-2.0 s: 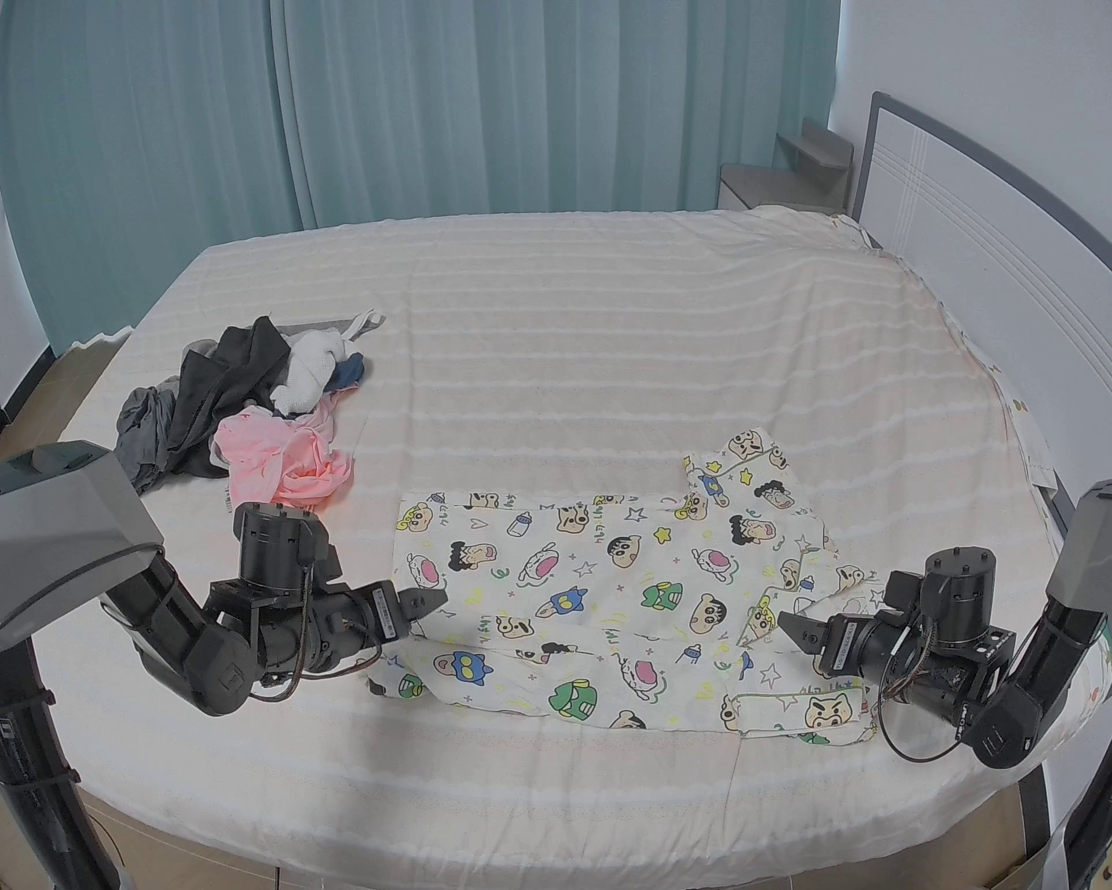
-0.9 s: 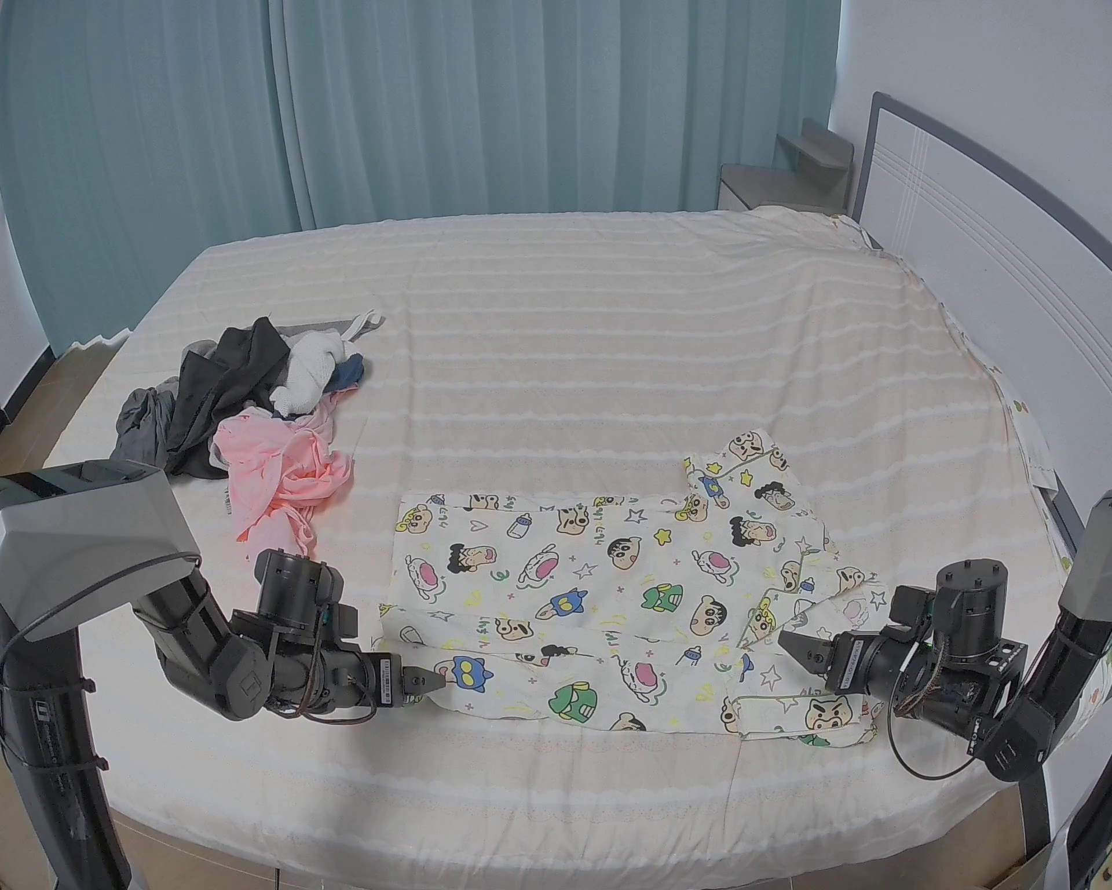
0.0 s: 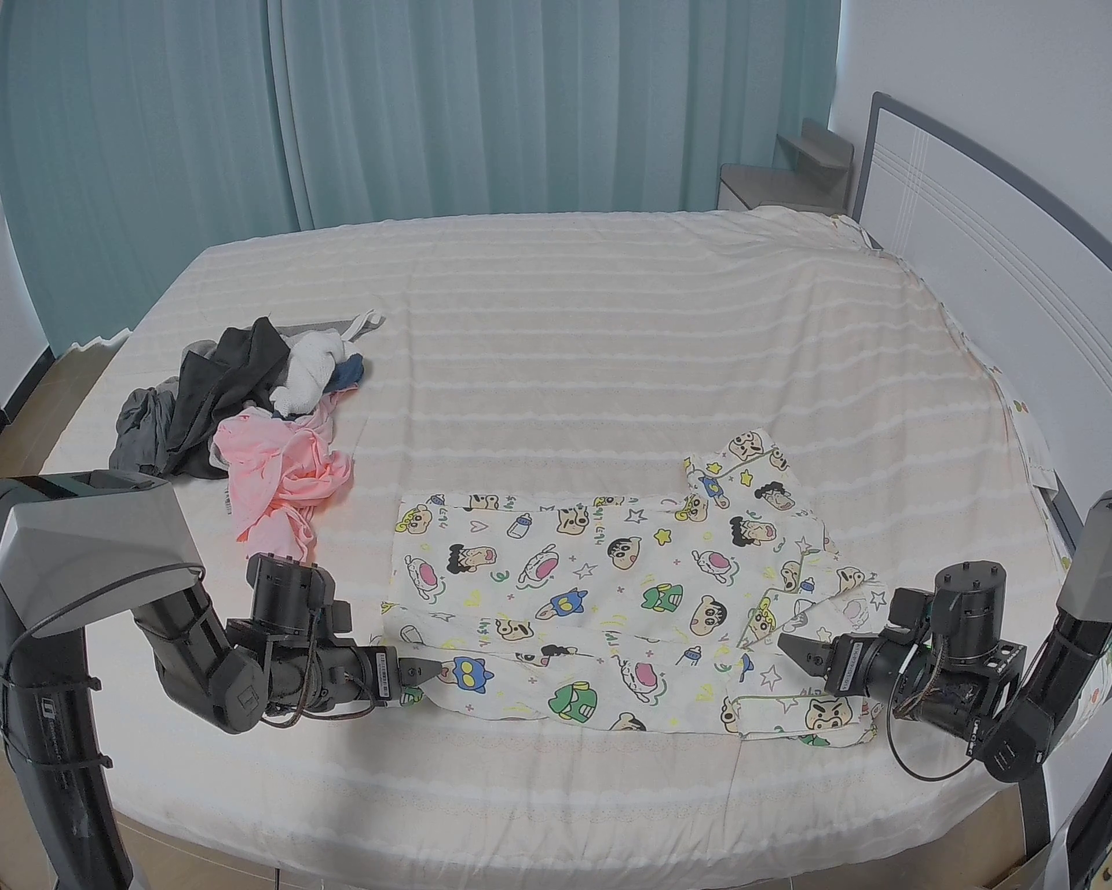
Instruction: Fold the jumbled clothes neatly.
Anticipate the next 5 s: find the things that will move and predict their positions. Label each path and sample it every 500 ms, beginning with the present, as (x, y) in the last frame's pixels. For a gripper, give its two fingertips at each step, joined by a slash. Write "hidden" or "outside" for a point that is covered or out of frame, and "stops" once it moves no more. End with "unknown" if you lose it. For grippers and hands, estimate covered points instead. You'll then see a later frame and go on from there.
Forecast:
robot's left gripper: (365, 666)/(435, 664) (365, 680)/(434, 679) (392, 695)/(396, 695) (379, 723)/(383, 723) (364, 724)/(368, 725) (335, 718)/(401, 727) (329, 730)/(399, 704) (381, 759)/(447, 708) (412, 758)/(480, 708) (406, 721)/(469, 671) (432, 708)/(436, 705)
robot's right gripper: (783, 627)/(851, 629) (783, 627)/(850, 629) (782, 631)/(850, 633) (782, 644)/(849, 646) (785, 647)/(852, 649) (791, 639)/(857, 642) (821, 653)/(881, 661) (830, 657)/(887, 673) (832, 665)/(887, 685) (829, 676)/(884, 696) (838, 693)/(893, 715)

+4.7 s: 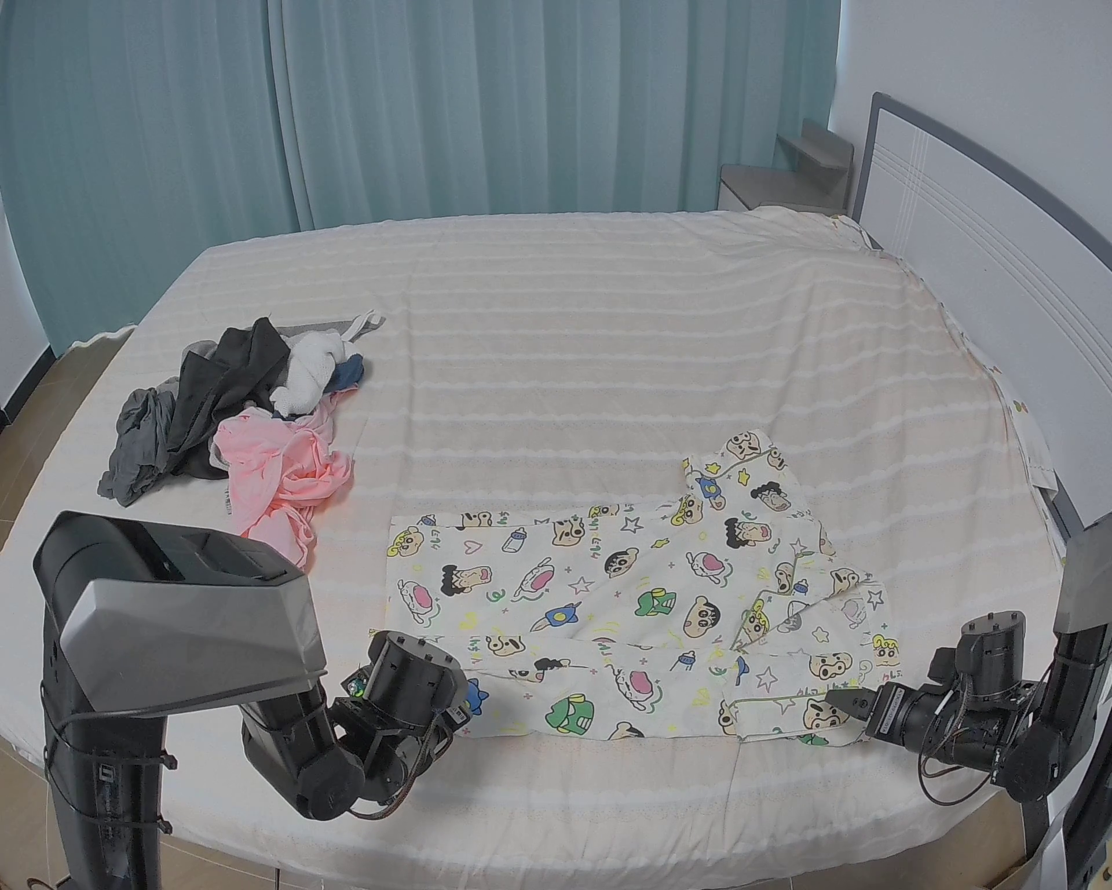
white cartoon-print shirt: (636, 619) (636, 619) (636, 619) (636, 619) (636, 620) (636, 625) (637, 633) (638, 634) (638, 634) (639, 660) (641, 690)
robot's left gripper: (409, 722)/(457, 686) (433, 709)/(436, 706) (431, 709)/(434, 706) (429, 712)/(433, 710) (428, 713)/(431, 711) (410, 724)/(414, 722) (394, 750)/(398, 748) (396, 767)/(399, 765) (392, 757)/(396, 755) (379, 678)/(382, 675) (365, 615)/(369, 613)
robot's right gripper: (830, 685)/(886, 706) (839, 695)/(893, 717) (829, 698)/(883, 720) (821, 682)/(874, 705) (844, 692)/(848, 693) (852, 702)/(856, 703) (864, 717)/(868, 719) (869, 714)/(874, 715) (849, 698)/(907, 713) (886, 643)/(944, 657) (897, 618)/(957, 627)

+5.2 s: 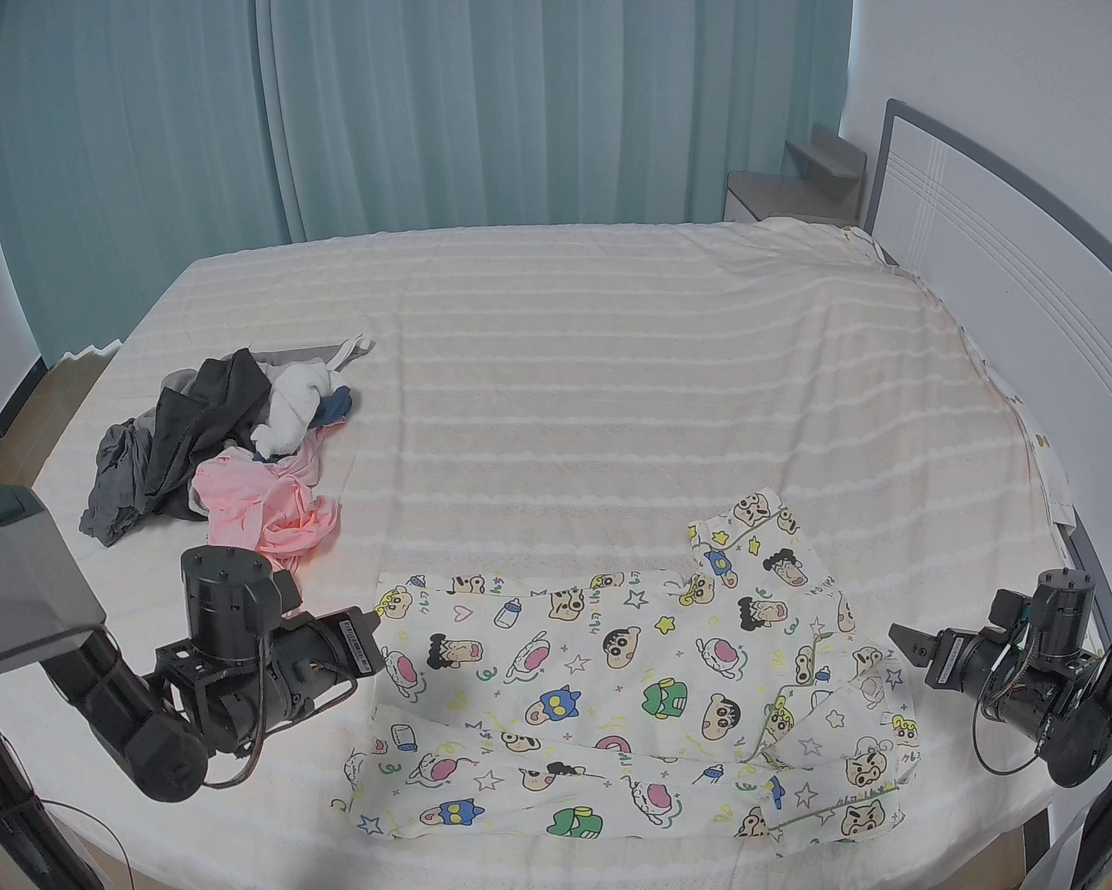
robot's left gripper: (365, 615)/(369, 614) (379, 573)/(382, 572) (404, 592)/(408, 592) (377, 588)/(388, 585) (348, 579)/(409, 564) (371, 594)/(430, 578) (386, 596)/(436, 578) (410, 593)/(413, 591) (405, 572)/(408, 571) stops
robot's right gripper: (896, 619)/(956, 627) (886, 624)/(947, 632) (863, 636)/(926, 638) (860, 638)/(922, 643) (860, 638)/(922, 643) (857, 637)/(918, 646) (853, 637)/(914, 645) (856, 618)/(916, 629) (819, 524)/(877, 542) (784, 506)/(840, 515) (772, 531)/(823, 537)

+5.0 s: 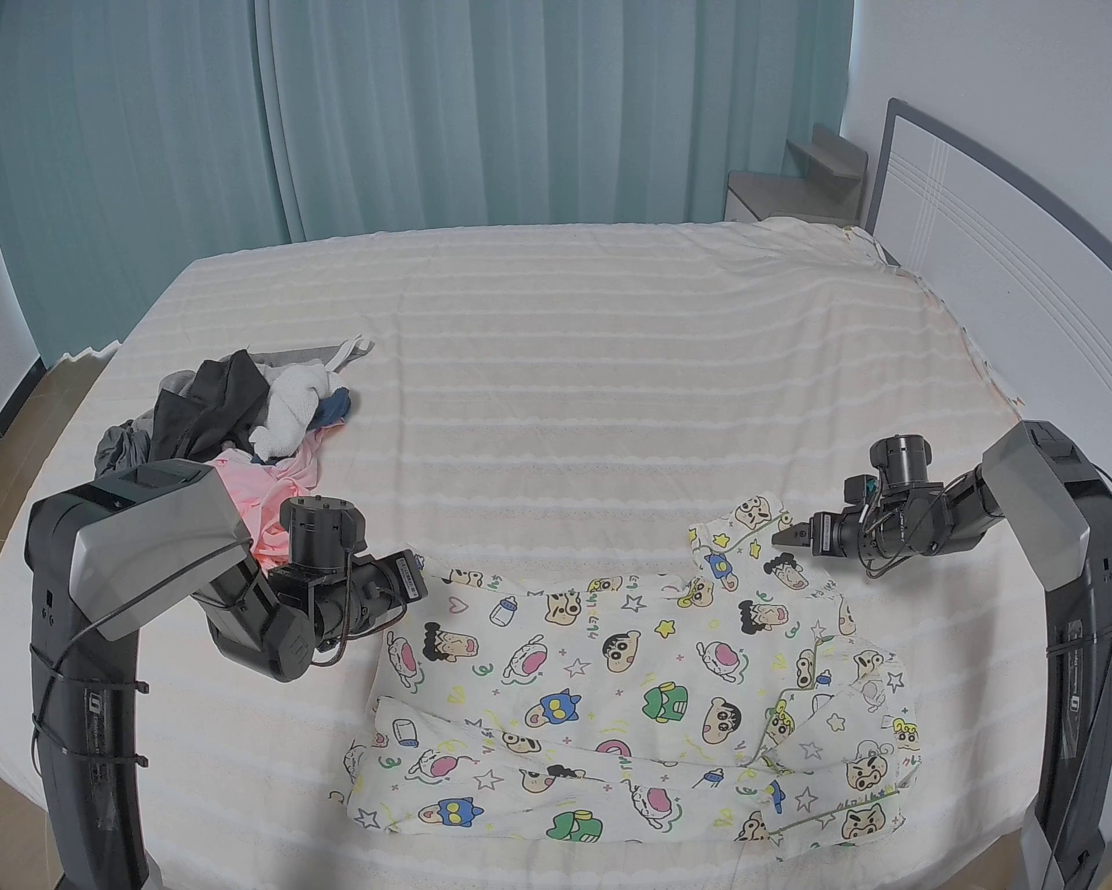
white cartoon-print shirt: (639, 697) (639, 697) (639, 689) (639, 681) (639, 689) (639, 699) (638, 720) (636, 736) (635, 744) stops
robot's left gripper: (409, 567)/(413, 566) (408, 567)/(411, 566) (397, 566)/(400, 565) (385, 547)/(389, 547) (381, 560)/(384, 559) (382, 577)/(386, 577) (373, 618)/(376, 618) (366, 647)/(369, 647) (368, 689)/(372, 689) (370, 700)/(374, 700) (340, 708)/(413, 716)
robot's right gripper: (772, 531)/(823, 537) (784, 549)/(799, 550) (803, 530)/(805, 530) (811, 503)/(813, 503) (817, 511)/(818, 511) (842, 534)/(843, 535) (860, 614)/(862, 614) (859, 688)/(860, 687) (855, 737)/(856, 736) (859, 762)/(860, 761) (850, 765)/(881, 741)

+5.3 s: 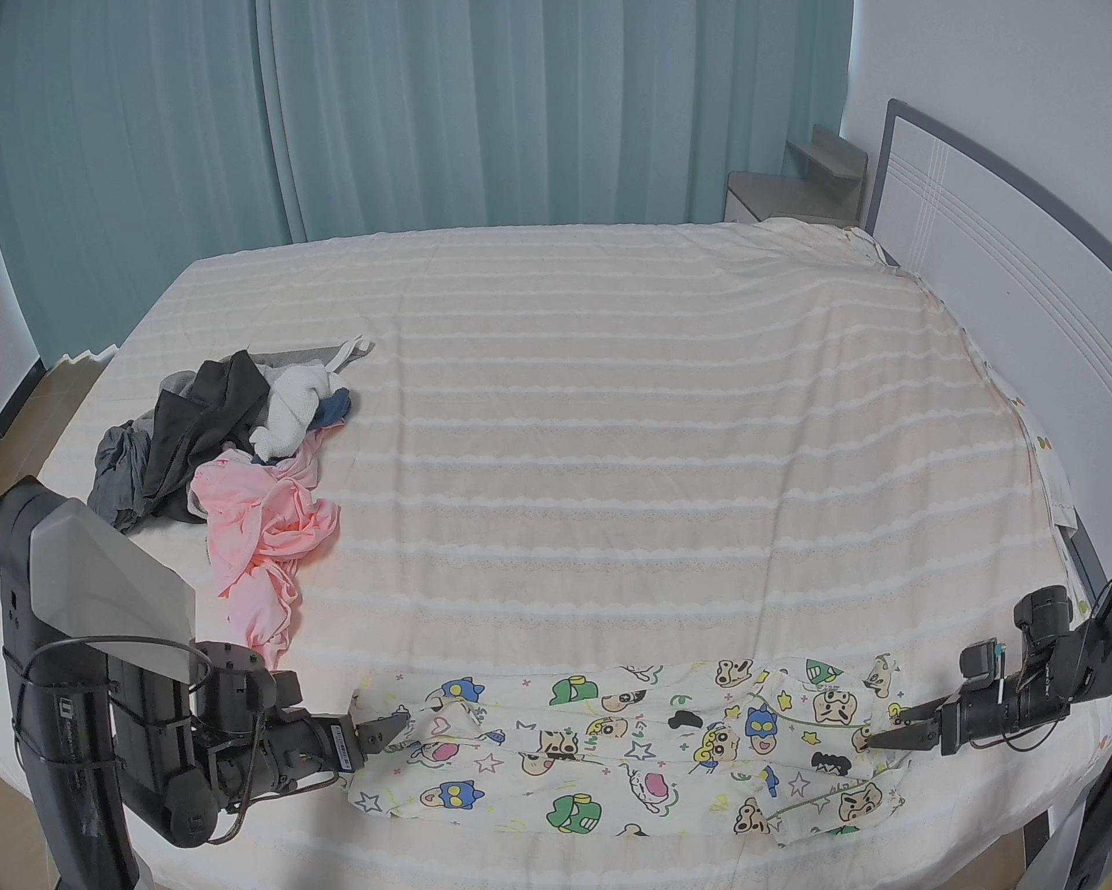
robot's left gripper: (327, 717)/(398, 718) (329, 685)/(364, 632) (343, 710)/(375, 652) (348, 718)/(381, 661) (350, 722)/(383, 665) (350, 723)/(384, 667) (350, 723)/(383, 666) (349, 723)/(383, 666) (334, 704)/(376, 658) (320, 741)/(387, 713) (333, 689)/(411, 685)
robot's right gripper: (869, 734)/(902, 709) (883, 664)/(928, 639) (839, 687)/(888, 651) (832, 720)/(880, 682) (821, 723)/(861, 692) (853, 695)/(855, 694) (881, 648)/(884, 646) (876, 655)/(884, 651) (868, 654)/(921, 631) (951, 573)/(1007, 561) (997, 564)/(1046, 565)

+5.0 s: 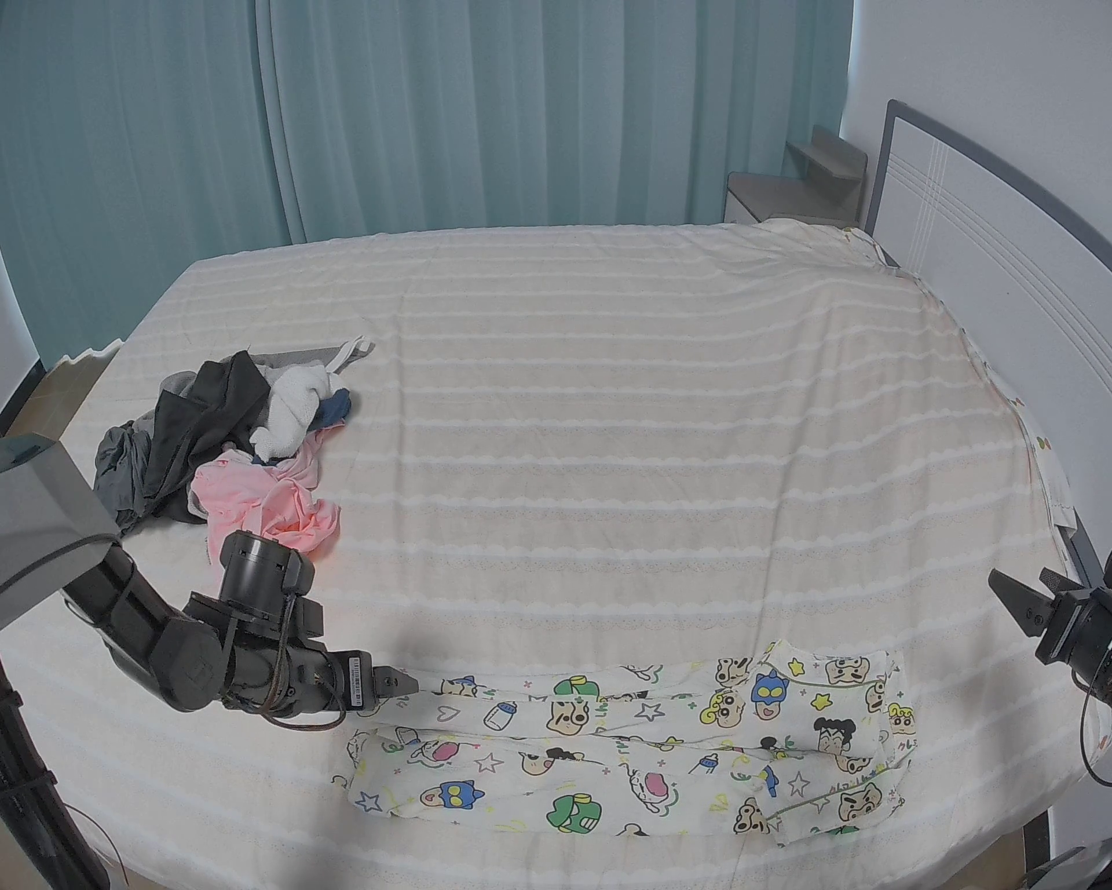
white cartoon-print shirt: (636, 744) (636, 744) (636, 744) (636, 744) (636, 744) (612, 742) (556, 741) (507, 737) (468, 728) (467, 722) (500, 721)
robot's left gripper: (333, 689)/(411, 685) (353, 713)/(427, 717) (359, 723)/(433, 730) (379, 731)/(448, 741) (405, 739)/(410, 740) (362, 725)/(367, 725) (307, 705)/(311, 704) (226, 677)/(229, 675) (170, 649)/(173, 647) (272, 602)/(276, 600) (488, 608)/(494, 607)

